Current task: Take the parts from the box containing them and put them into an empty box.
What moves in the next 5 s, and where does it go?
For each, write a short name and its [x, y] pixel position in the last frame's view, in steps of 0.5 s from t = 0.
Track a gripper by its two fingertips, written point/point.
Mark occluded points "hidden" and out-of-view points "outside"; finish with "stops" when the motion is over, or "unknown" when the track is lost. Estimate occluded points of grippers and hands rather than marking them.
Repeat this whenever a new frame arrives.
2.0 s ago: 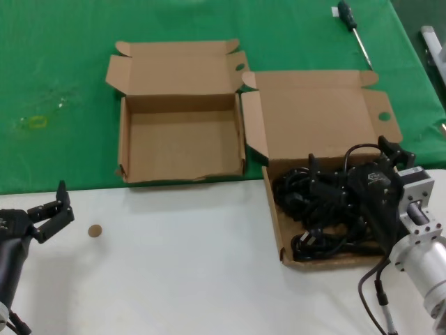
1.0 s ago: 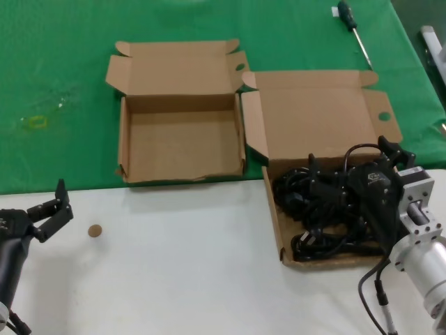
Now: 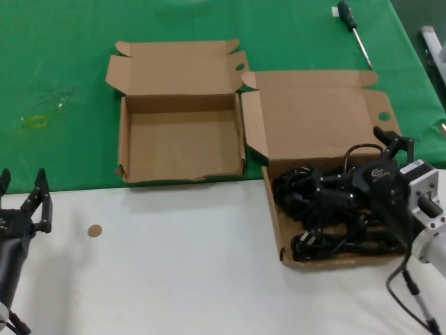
bundled black power cord: [338, 193] [338, 193] [338, 193] [338, 193] [338, 193] [338, 193] [337, 192] [339, 191] [313, 169] [238, 131] [173, 129]
robot's left gripper: [6, 177]/[46, 175] [20, 174]/[33, 173] [24, 173]/[30, 173] stops
robot's right gripper: [315, 165]/[376, 132] [323, 186]/[361, 124] [344, 194]/[347, 120] [372, 207]/[348, 142] [363, 210]/[336, 152] [356, 208]/[331, 158] [349, 201]/[335, 174] [352, 194]/[346, 182] [329, 161]/[326, 151] [249, 125]/[247, 113] [179, 125]/[177, 114]

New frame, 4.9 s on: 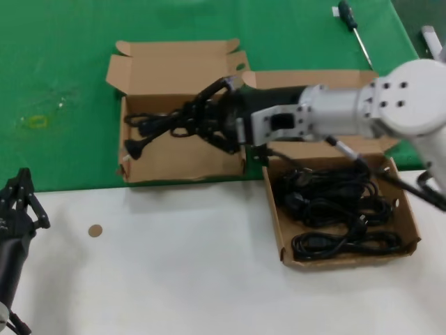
bundled black power cord: [171, 128] [177, 133] [183, 136] [187, 137] [190, 137] stops
robot's left gripper: [24, 173]/[30, 173] [24, 173]/[30, 173] [24, 173]/[30, 173] [24, 173]/[30, 173] [24, 173]/[30, 173] [24, 173]/[30, 173] [20, 174]/[33, 173] [9, 176]/[43, 174] outside/[55, 177] outside/[62, 181] outside/[63, 182]
robot's right gripper: [184, 124]/[183, 112] [184, 130]/[183, 120] [195, 134]/[194, 124] [192, 135]/[189, 117] [198, 142]/[192, 103] [209, 144]/[203, 85] [210, 149]/[209, 82] [210, 151]/[229, 84] [224, 150]/[262, 92] [251, 151]/[304, 107] [289, 155]/[352, 127]

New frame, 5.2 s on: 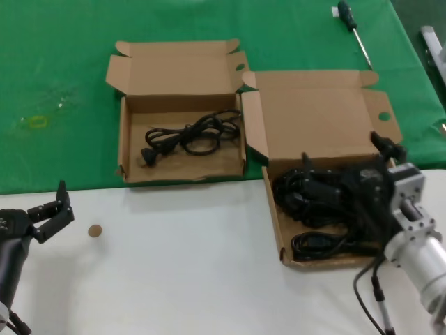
robot's right gripper: [306, 158]/[372, 137] [314, 159]/[380, 141] stops

